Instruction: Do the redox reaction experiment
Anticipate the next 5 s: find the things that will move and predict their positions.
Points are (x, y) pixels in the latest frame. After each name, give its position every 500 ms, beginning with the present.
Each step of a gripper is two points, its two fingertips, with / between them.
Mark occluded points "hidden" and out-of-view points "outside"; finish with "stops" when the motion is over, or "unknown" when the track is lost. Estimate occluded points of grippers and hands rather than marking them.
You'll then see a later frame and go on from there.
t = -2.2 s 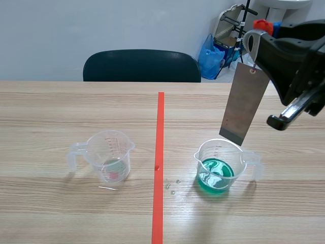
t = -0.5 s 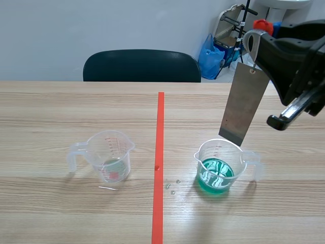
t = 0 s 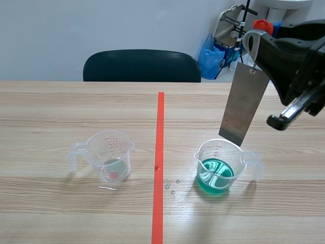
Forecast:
robot's left gripper: outside outside outside outside (129, 135)/(129, 135) (182, 134)/(182, 134) (197, 131)/(197, 131) (178, 137)/(178, 137) (22, 157)/(22, 157) outside outside

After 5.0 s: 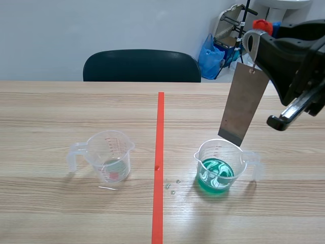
metal plate with red clip: (246, 94) (245, 95) (245, 95) (245, 95) (245, 95) (245, 95) (245, 95) (244, 92) (220, 81) (160, 66) (111, 72)
robot's right gripper: (254, 33)/(255, 33) (253, 34)/(254, 33) (253, 34)/(254, 33) (253, 34)/(254, 33) (253, 34)/(254, 33) (253, 34)/(254, 33) (253, 34)/(254, 33) (253, 34)/(254, 33) (217, 26)/(218, 25) outside (85, 16)/(86, 16)

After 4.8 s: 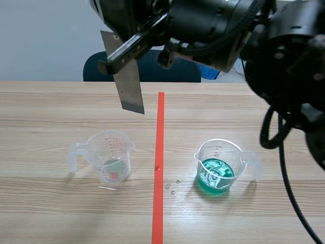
metal plate with red clip: (122, 60) (94, 89) (92, 89) (92, 89) (91, 90) (91, 90) (91, 90) (91, 90) (91, 90) (91, 90) (95, 98)
robot's right gripper: outside (74, 35)/(75, 34) (70, 34)/(71, 34) (69, 34)/(71, 33) (69, 34)/(71, 33) (69, 34)/(71, 33) (69, 34)/(71, 33) (69, 34)/(71, 33) (69, 34)/(71, 33) (69, 34)/(70, 33) (75, 49)/(76, 48)

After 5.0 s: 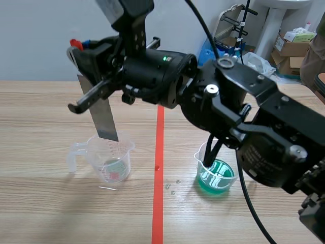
metal plate with red clip: (95, 98) (106, 123) (103, 128) (104, 135) (99, 145) (95, 152) stops
robot's right gripper: (75, 49)/(76, 48) (86, 84)/(87, 83) (84, 96)/(85, 95) (88, 101)/(89, 100) (87, 105)/(90, 101) (73, 134)/(100, 87) (74, 136)/(101, 89) stops

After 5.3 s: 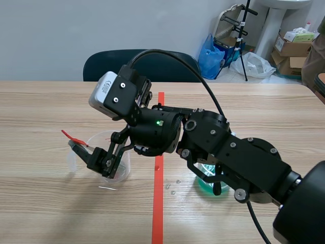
metal plate with red clip: (94, 154) (94, 154) (94, 154) (92, 160) (91, 163) stops
robot's left gripper: outside outside outside outside outside outside outside/(26, 179) outside/(62, 175) (2, 155)/(63, 177) outside/(60, 169) outside/(60, 169)
robot's right gripper: (74, 137)/(101, 90) (74, 137)/(101, 90) (74, 137)/(101, 90) (67, 173)/(94, 122) (77, 186)/(110, 124) (148, 157)/(195, 104) (206, 147)/(257, 102) (222, 126)/(275, 82) (222, 130)/(275, 87) stops

